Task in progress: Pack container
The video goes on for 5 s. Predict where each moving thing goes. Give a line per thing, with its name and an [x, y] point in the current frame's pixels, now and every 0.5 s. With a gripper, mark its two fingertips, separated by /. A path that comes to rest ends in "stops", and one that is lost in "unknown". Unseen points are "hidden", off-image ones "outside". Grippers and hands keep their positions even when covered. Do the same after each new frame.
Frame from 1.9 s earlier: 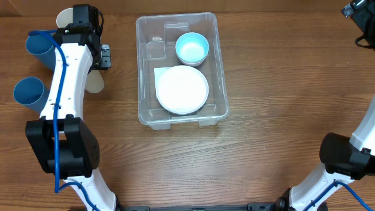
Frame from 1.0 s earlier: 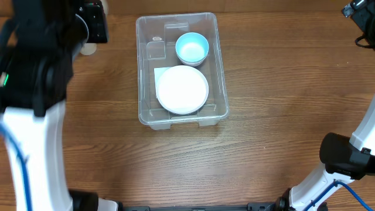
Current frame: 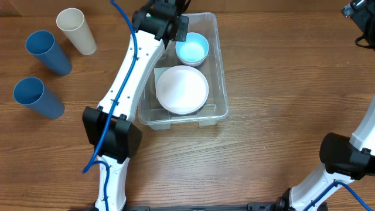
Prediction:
beige cup: [76, 31] [76, 31] [76, 31] hidden [76, 31] [76, 31] [75, 30] hidden hidden hidden [153, 26]
robot's left gripper: [171, 26]/[171, 26] [155, 29]/[168, 28] [150, 27]/[171, 26] [74, 6]/outside [73, 13]/[101, 5] [73, 16]/[96, 10] [89, 25]/[90, 25] [96, 13]/[96, 12] outside [163, 11]/[163, 11] [153, 14]/[171, 18]

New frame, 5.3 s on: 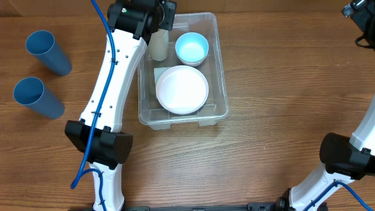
blue cup: [48, 53] [48, 53] [48, 53] [47, 54] [45, 56] [68, 52] [106, 45] [134, 43] [146, 48] [154, 53] [154, 55]
robot's left gripper: [150, 8]/[167, 12] [74, 18]/[102, 14] [48, 46]/[72, 37] [55, 44]/[65, 39] [49, 47]/[53, 45] [59, 45]/[59, 45] [69, 7]/[69, 7] [156, 31]/[156, 31] [164, 42]/[164, 42] [162, 43]/[162, 43] [165, 44]/[168, 45]

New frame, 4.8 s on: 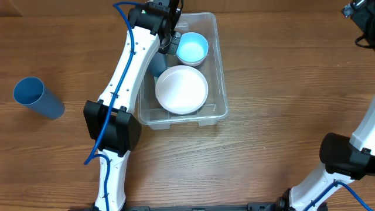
blue cup: [38, 97] [38, 97] [38, 97] [38, 97] [41, 97] [46, 90] [73, 70] [117, 77] [120, 108] [119, 141] [109, 155]
robot's left gripper: [164, 46]/[164, 46] [158, 24]/[172, 29] [78, 58]/[94, 58] [37, 79]/[61, 67] [48, 84]/[68, 74] [58, 82]/[58, 82] [66, 53]/[66, 53] [124, 24]/[124, 24] [126, 24]/[132, 25] [120, 32]/[137, 35] [116, 58]/[134, 62]

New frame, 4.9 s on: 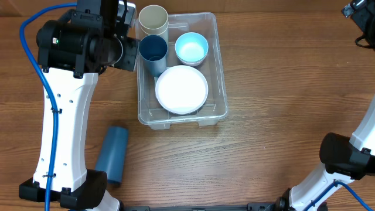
blue cup: [112, 156] [97, 152] [91, 151] [84, 149] [83, 150] [88, 152] [100, 152] [114, 119] [127, 86] [144, 49] [150, 53]
robot's left gripper: [117, 51]/[135, 55] [108, 71]/[126, 74] [73, 86]/[87, 78] [71, 139]/[85, 126] [72, 172]/[76, 156] [61, 188]/[62, 168] [80, 167]/[81, 154] [69, 138]/[69, 138] [91, 82]/[91, 82] [150, 43]/[150, 43] [156, 38]/[156, 38]

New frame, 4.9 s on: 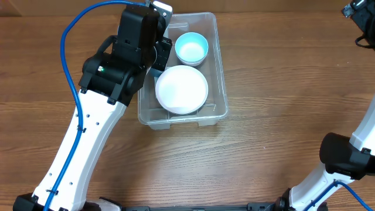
robot's left gripper: [156, 39]/[156, 39] [154, 36]/[170, 42] [126, 23]/[165, 33] [95, 97]/[140, 105] [86, 102]/[127, 112] [98, 119]/[130, 120] [100, 124]/[131, 123] stops
robot's right gripper: [354, 8]/outside [354, 8]/outside [354, 8]/outside [354, 8]/outside [354, 8]/outside [354, 8]/outside [354, 9]/outside outside/[320, 2] [290, 62]/[319, 70] [269, 114]/[295, 117] [264, 118]/[291, 118]

